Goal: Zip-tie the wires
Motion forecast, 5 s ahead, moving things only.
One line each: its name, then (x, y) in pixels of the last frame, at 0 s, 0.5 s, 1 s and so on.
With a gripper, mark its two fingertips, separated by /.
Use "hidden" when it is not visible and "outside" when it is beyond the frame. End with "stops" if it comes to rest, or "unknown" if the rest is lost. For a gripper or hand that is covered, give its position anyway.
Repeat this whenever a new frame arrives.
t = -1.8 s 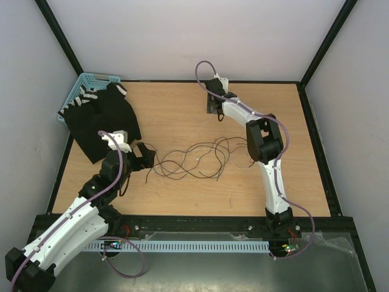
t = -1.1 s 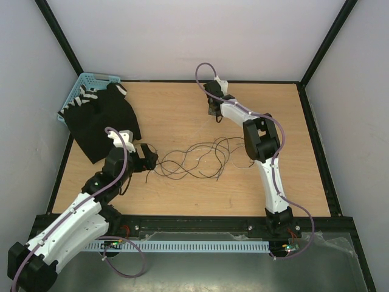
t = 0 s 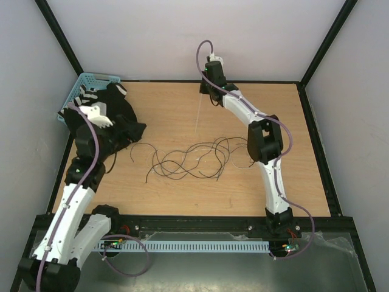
white zip tie: (199, 111) (200, 122) (200, 135) (200, 141) (200, 147) (198, 158) (197, 166) (198, 160) (198, 160) (198, 160) hidden
robot's left gripper: (131, 128)/(145, 125) (151, 98)/(159, 97) (183, 109)/(190, 112) (191, 117)/(197, 119) (195, 118)/(196, 119) (159, 128)/(169, 128) (145, 144)/(157, 143) (145, 147)/(158, 146) (145, 149)/(158, 147) (146, 150)/(159, 149) (152, 146)/(163, 145)
robot's right gripper: (203, 86)/(203, 86) (209, 79)/(209, 79) (195, 117)/(195, 117) (196, 122)/(196, 122) (196, 123)/(196, 123) (188, 148)/(200, 140) (191, 153)/(202, 148) (194, 154)/(203, 150) (194, 156)/(203, 152) (199, 153)/(199, 153) (199, 142)/(199, 142)

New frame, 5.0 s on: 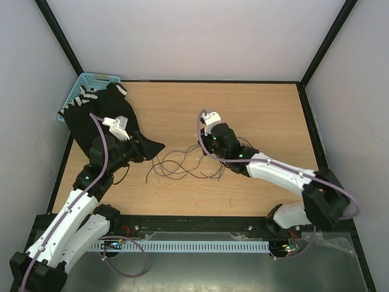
white zip tie: hidden (198, 153) hidden hidden hidden (193, 155) (192, 163) (191, 171) (192, 172) stops
robot's left gripper: (153, 146)/(163, 145) (168, 142)/(176, 138) (176, 145)/(185, 140) (187, 144)/(193, 142) (192, 143)/(192, 143) (193, 137)/(193, 137) (194, 148)/(194, 149) (193, 160)/(193, 160) (195, 159)/(193, 165) (190, 148)/(191, 167) (197, 152)/(198, 158)
robot's right gripper: (199, 141)/(199, 141) (192, 146)/(192, 146) (193, 146)/(193, 146) (191, 147)/(191, 147) (191, 148)/(191, 148) (197, 156)/(212, 141) (191, 174)/(199, 155) (189, 180)/(190, 165) (188, 173)/(188, 173) (192, 165)/(192, 165) (192, 165)/(192, 165)

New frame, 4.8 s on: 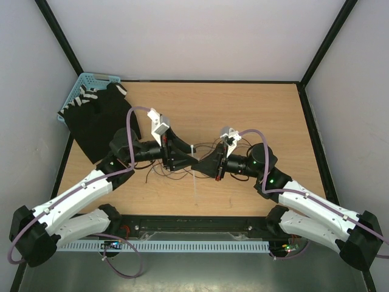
white zip tie: (194, 172) (195, 168) (192, 149) (185, 119) (186, 118) (187, 134) (188, 145) (188, 152) (188, 153) (187, 154) hidden
robot's left gripper: (196, 151)/(198, 160) (198, 154)/(199, 155) (198, 143)/(198, 143) (185, 97)/(185, 97) (189, 101)/(189, 101) (188, 125)/(188, 125) (193, 136)/(193, 136) (192, 144)/(192, 144) stops
robot's right gripper: (191, 166)/(191, 166) (193, 162)/(193, 162) (196, 162)/(197, 158) (204, 162)/(208, 157) (208, 163)/(212, 157) (207, 165)/(212, 159) (202, 174)/(210, 165) (196, 195)/(206, 186) (192, 197)/(203, 189) (182, 183)/(192, 173) (182, 176)/(193, 165)

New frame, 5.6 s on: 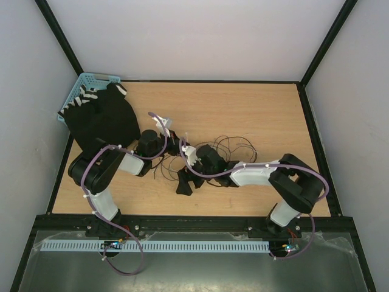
robot's left gripper: (189, 144)/(190, 144) (190, 144)/(190, 144) (190, 146)/(190, 146) (192, 146)/(192, 146) (193, 148)/(193, 148) (193, 148)/(193, 148) stops
robot's right gripper: (177, 192)/(186, 180) (171, 189)/(181, 177) (167, 185)/(175, 171) (183, 185)/(190, 167) (196, 175)/(203, 156) (197, 177)/(199, 158) (195, 175)/(195, 158) (192, 171)/(191, 154) (188, 173)/(186, 158) (185, 177)/(183, 161) (184, 177)/(182, 162)

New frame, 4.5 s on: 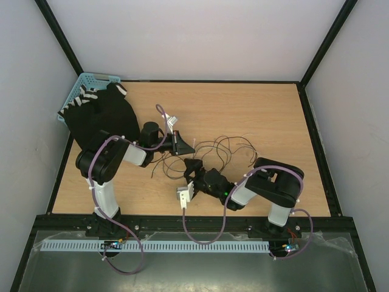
robot's right gripper: (186, 176)/(184, 161) (184, 178)/(182, 162) (188, 175)/(186, 160) (188, 171)/(187, 157) (185, 172)/(183, 159) (181, 179)/(179, 166) (181, 182)/(180, 167) (189, 186)/(191, 166) (179, 182)/(187, 166) (179, 201)/(185, 191) (182, 200)/(188, 189)

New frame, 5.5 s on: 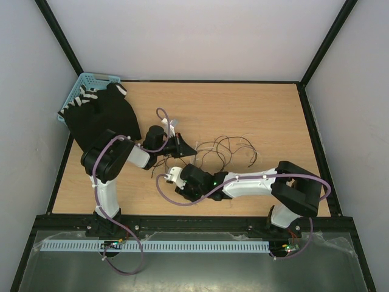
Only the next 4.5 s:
white zip tie: (194, 160) (194, 160) (194, 161) (190, 164) (187, 168) (189, 166) (190, 165) stops
robot's right gripper: (185, 198)/(187, 193) (186, 193)/(186, 193) (172, 183)/(172, 183) (168, 178)/(168, 178) (168, 176)/(168, 175) (169, 184)/(173, 165) (193, 189)/(196, 169) (192, 184)/(192, 167) (186, 178)/(184, 164) (181, 180)/(179, 167)

